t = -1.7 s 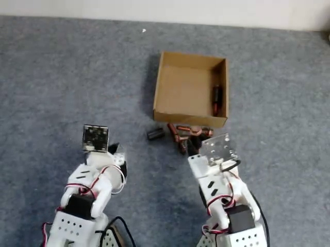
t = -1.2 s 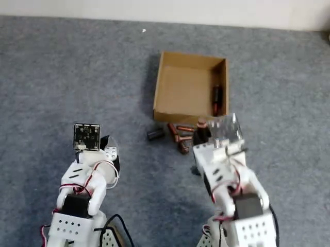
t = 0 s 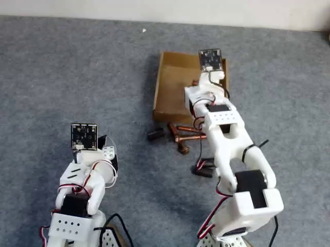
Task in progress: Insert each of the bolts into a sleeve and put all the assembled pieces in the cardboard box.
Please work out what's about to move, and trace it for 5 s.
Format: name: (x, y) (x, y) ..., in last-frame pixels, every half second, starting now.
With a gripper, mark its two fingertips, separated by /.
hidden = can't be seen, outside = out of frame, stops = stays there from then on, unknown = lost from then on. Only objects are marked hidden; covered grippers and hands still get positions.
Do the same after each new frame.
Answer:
black sleeve: (156, 134) (156, 134) (156, 134) (156, 134) (156, 134) (154, 138) (153, 141) (154, 141) (165, 139) hidden hidden
left gripper: (106, 135)/(110, 137) (106, 135)/(110, 137) (93, 132)/(98, 134) stops
right gripper: (188, 94)/(203, 92) (186, 98)/(202, 96) (163, 116)/(179, 114) (151, 120)/(166, 122) (148, 127)/(162, 130) (148, 134)/(161, 137) (149, 139)/(157, 141) (150, 139)/(159, 141) (161, 138)/(170, 138) (186, 136)/(194, 137) (213, 136)/(222, 139)

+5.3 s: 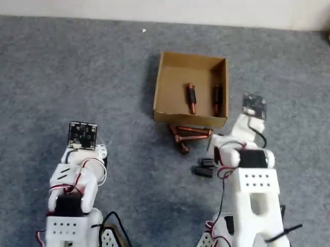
copper bolt: (191, 138) (191, 138) (191, 138) (191, 138) (191, 138) (191, 138) hidden (152, 114) (109, 117) (102, 127) (125, 133)
black sleeve: hidden (232, 137) (239, 138) stops
left gripper: (94, 135)/(98, 137) (117, 134)/(122, 136) (154, 131)/(160, 135) (164, 132)/(170, 138) (175, 133)/(181, 140) (186, 135)/(191, 142) (181, 132)/(186, 137) (154, 118)/(160, 120) (106, 118)/(113, 115) (98, 127)/(104, 123) (93, 132)/(106, 125)
right gripper: (221, 139)/(230, 142) (226, 137)/(236, 140) (234, 137)/(243, 141) stops

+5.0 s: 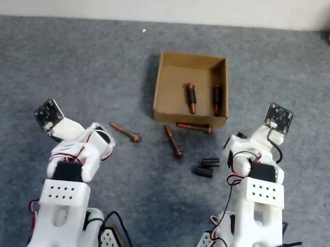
copper bolt: (125, 133) (125, 133) (125, 133) (125, 133) (125, 133) (127, 133) (127, 132) hidden hidden (125, 114) (121, 112)
black sleeve: (239, 138) (239, 138) (240, 137) (241, 135) (241, 135) (241, 135) (241, 135) (243, 136) (245, 136) (249, 132) (224, 131)
left gripper: (93, 132)/(106, 125) (87, 127)/(102, 129) (100, 122)/(108, 131) (112, 118)/(114, 134) (123, 115)/(122, 130) (130, 122)/(127, 135) (131, 129)/(129, 136) (131, 124)/(132, 129) (131, 116)/(136, 120) (124, 111)/(132, 113) (116, 107)/(126, 108)
right gripper: (234, 137)/(243, 142) (234, 137)/(243, 142) (235, 136)/(244, 140) (235, 134)/(245, 138) (235, 134)/(245, 138) (235, 134)/(245, 138) (235, 134)/(245, 138) (237, 134)/(247, 139) (239, 134)/(249, 139) (241, 131)/(252, 137) (217, 131)/(229, 135)

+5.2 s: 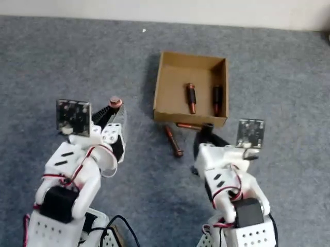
copper bolt: (119, 111) (126, 108) (143, 113) (157, 123) (163, 132) (166, 138) (179, 133) (181, 139) (199, 137) (207, 105) (204, 103)
black sleeve: (206, 131) (172, 139) (159, 142) (162, 140) (164, 139) (166, 139) (179, 133) (181, 140) (199, 138) (207, 106) (204, 102)
left gripper: (112, 105)/(123, 105) (116, 101)/(129, 100) (134, 107)/(148, 105) (148, 116)/(161, 116) (154, 129)/(171, 132) (152, 134)/(176, 148) (139, 132)/(152, 135) (109, 126)/(113, 127) (109, 139)/(113, 141) (112, 139)/(116, 141) (112, 139)/(116, 141)
right gripper: (200, 133)/(211, 134) (166, 141)/(178, 138) (154, 145)/(164, 138) (156, 143)/(167, 136) (158, 141)/(170, 134) (159, 139)/(172, 134) (173, 133)/(186, 129) (175, 140)/(187, 137) (193, 138)/(205, 136) (200, 107)/(212, 105) (199, 104)/(209, 103)

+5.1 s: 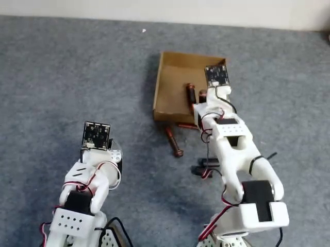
left gripper: (112, 139)/(116, 141) (112, 139)/(116, 141) (112, 136)/(116, 138) (112, 133)/(116, 135) (112, 133)/(116, 135) (112, 133)/(116, 135) (112, 133)/(116, 135) (112, 133)/(116, 135) (112, 133)/(116, 135) (112, 133)/(116, 135) (119, 133)/(123, 137)
right gripper: (199, 103)/(208, 102) (203, 105)/(218, 104) (203, 135)/(217, 130) (200, 169)/(211, 160) (200, 175)/(210, 166) (203, 174)/(211, 164) (202, 173)/(210, 165) (202, 171)/(209, 165) (204, 167)/(211, 162) (205, 163)/(213, 158) (211, 158)/(220, 154)

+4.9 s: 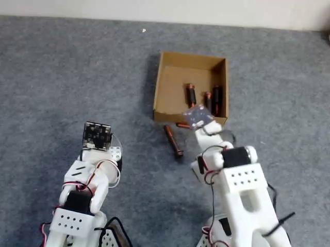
copper bolt: (208, 105) (208, 105) (208, 105) (208, 105) (208, 105) (209, 104) (210, 103) (211, 102) (211, 100) stops
black sleeve: (208, 105) (208, 105) (208, 105) (208, 105) (208, 105) (209, 104) hidden hidden hidden (212, 98) hidden
left gripper: (112, 133)/(117, 135) (138, 134)/(142, 140) (164, 135)/(167, 145) (187, 127)/(190, 140) (198, 121)/(202, 133) (201, 119)/(204, 132) (202, 120)/(203, 133) (202, 118)/(203, 131) (202, 117)/(205, 130) (200, 114)/(202, 128) (196, 111)/(199, 125)
right gripper: (206, 161)/(214, 155) (225, 152)/(235, 151) (245, 143)/(257, 147) (252, 139)/(265, 145) stops

